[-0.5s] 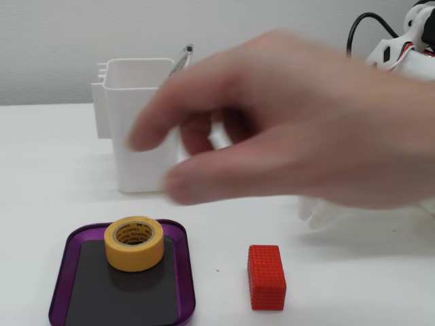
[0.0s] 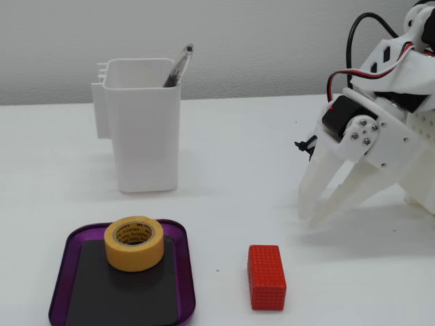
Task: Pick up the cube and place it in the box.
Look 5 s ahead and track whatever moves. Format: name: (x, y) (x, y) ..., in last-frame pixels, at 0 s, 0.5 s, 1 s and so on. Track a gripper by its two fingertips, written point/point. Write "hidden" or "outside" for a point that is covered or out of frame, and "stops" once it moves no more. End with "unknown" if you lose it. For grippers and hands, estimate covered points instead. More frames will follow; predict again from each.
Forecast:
red block: (266, 277) (266, 277) (266, 277) (266, 277) (266, 277) (264, 277) (249, 252) (179, 250) (134, 268) (129, 289) (128, 293)
gripper: (321, 178)/(321, 178) (321, 178)/(322, 179) (304, 148)/(305, 150) (296, 147)/(305, 157) (283, 226)/(303, 247) (264, 249)/(279, 272) (265, 251)/(269, 257) (162, 177)/(165, 184) (140, 268)/(142, 277) (145, 253)/(147, 264) (149, 115)/(156, 129)

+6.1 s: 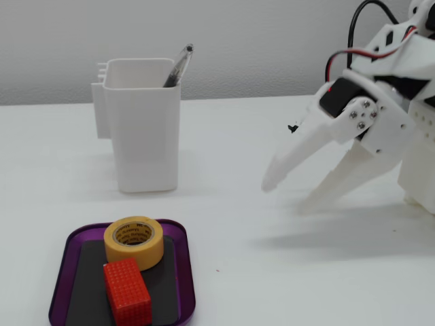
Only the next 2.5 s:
gripper: (305, 147)/(315, 160) (318, 177)/(324, 184) (320, 177)/(320, 177) stops

